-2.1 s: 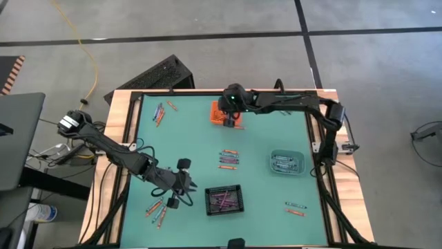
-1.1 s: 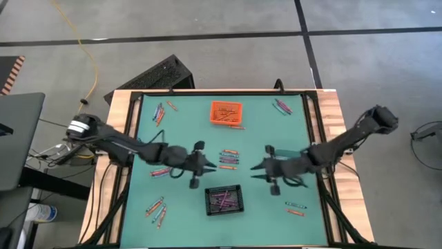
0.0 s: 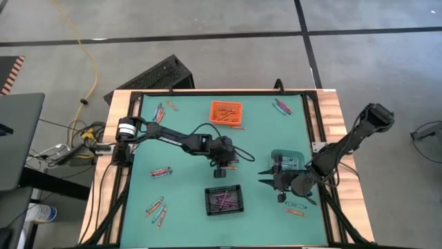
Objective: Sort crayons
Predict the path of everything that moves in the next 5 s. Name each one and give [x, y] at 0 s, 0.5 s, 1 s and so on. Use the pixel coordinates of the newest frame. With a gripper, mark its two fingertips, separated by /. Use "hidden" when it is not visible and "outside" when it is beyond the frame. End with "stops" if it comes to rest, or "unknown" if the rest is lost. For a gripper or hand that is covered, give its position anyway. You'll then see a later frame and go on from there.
purple crayon: [229, 162] [229, 162] [229, 160] [229, 156] hidden [227, 202] stops
robot's left gripper: [231, 161]/[231, 163] [224, 162]/[224, 164] [225, 160]/[225, 161] [231, 163]/[231, 164] [227, 196]/[227, 197] [226, 202]/[225, 205] [222, 199]/[222, 204] [195, 209]/[196, 214] [174, 219]/[179, 222] [164, 222]/[169, 224] [162, 222]/[167, 224]
robot's right gripper: [259, 180]/[259, 174] [258, 179]/[258, 173] [257, 180]/[257, 174] [257, 180]/[257, 174] [257, 180]/[257, 174] [257, 180]/[257, 174] [257, 180]/[257, 174] [257, 180]/[257, 174] [257, 181]/[257, 175] [253, 174]/[253, 169] [252, 173]/[251, 167]

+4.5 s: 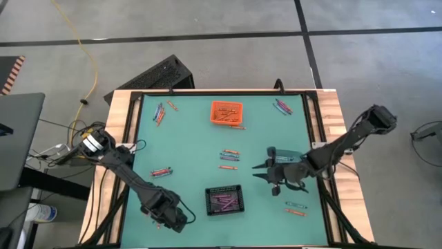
robot's left gripper: [164, 222]/[169, 224] [162, 222]/[167, 224] [160, 223]/[164, 226] [160, 220]/[164, 223] [162, 220]/[164, 221] [165, 219]/[165, 220] [175, 211]/[176, 212] [192, 185]/[193, 186] [208, 148]/[208, 148] [225, 112]/[225, 113] [226, 110]/[226, 114]
robot's right gripper: [253, 174]/[253, 169] [252, 173]/[251, 167] [252, 173]/[251, 167] [252, 173]/[251, 167] [252, 173]/[251, 167] [252, 173]/[251, 167] [252, 173]/[251, 167] [252, 173]/[251, 167] [252, 173]/[251, 167] [251, 169]/[251, 163] [253, 161]/[254, 155]

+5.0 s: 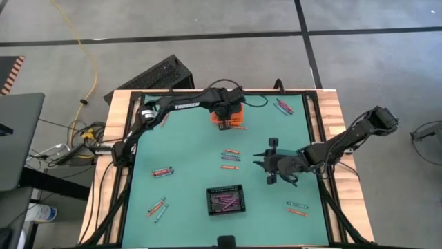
robot's left gripper: [226, 110]/[226, 114] [241, 108]/[242, 113] [253, 116]/[253, 122] [250, 120]/[249, 125] [259, 116]/[258, 121] [250, 122]/[249, 127] [245, 124]/[244, 128] [243, 127]/[243, 129] [249, 129]/[249, 130] [244, 118]/[244, 118] [229, 107]/[229, 108]

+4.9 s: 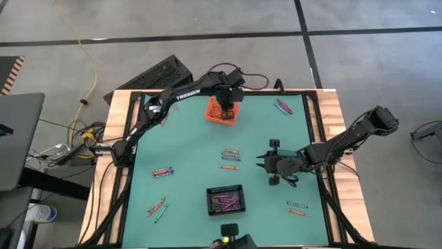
robot's left gripper: [231, 108]/[231, 108] [219, 105]/[220, 109] [194, 99]/[195, 103] [176, 108]/[178, 112] [171, 109]/[173, 113] [169, 110]/[172, 114] [166, 116]/[170, 118] stops

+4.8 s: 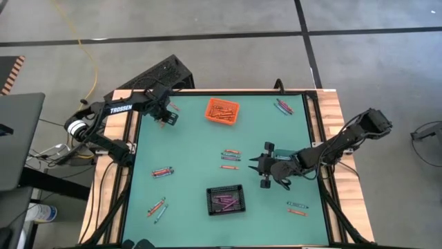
orange crayon: [164, 120] hidden hidden hidden [198, 118] [217, 130] [226, 136] hidden [221, 111] stops
robot's left gripper: [165, 116]/[168, 118] [166, 119]/[169, 121] [164, 124]/[165, 125] [174, 117]/[174, 117] [197, 118]/[198, 118] [217, 130]/[217, 131] [226, 135]/[226, 135] [224, 109]/[224, 110] [218, 109]/[218, 111] [220, 103]/[219, 109] [210, 115]/[210, 120]
robot's right gripper: [249, 166]/[250, 160] [249, 166]/[250, 160] [249, 166]/[250, 160] [249, 166]/[250, 160] [249, 166]/[250, 161] [254, 179]/[254, 173] [258, 183]/[257, 177] [255, 169]/[255, 163] [251, 160]/[251, 154] [251, 158]/[251, 152] [256, 176]/[256, 171]

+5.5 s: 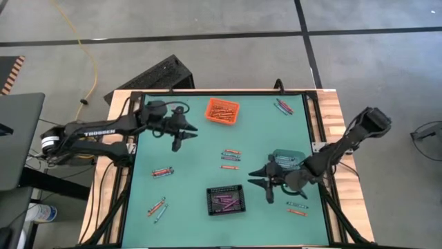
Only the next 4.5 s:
robot's left gripper: [198, 130]/[198, 134] [175, 110]/[178, 114] [164, 105]/[168, 108] [178, 103]/[181, 105] [178, 106]/[181, 108] [178, 106]/[181, 108] [177, 107]/[180, 108] [174, 104]/[178, 104] stops
robot's right gripper: [248, 180]/[249, 175] [236, 176]/[237, 171] [232, 185]/[232, 180] [232, 185]/[233, 179] [233, 185]/[233, 180] [233, 185]/[233, 180] [232, 185]/[233, 180] [234, 186]/[234, 180] stops

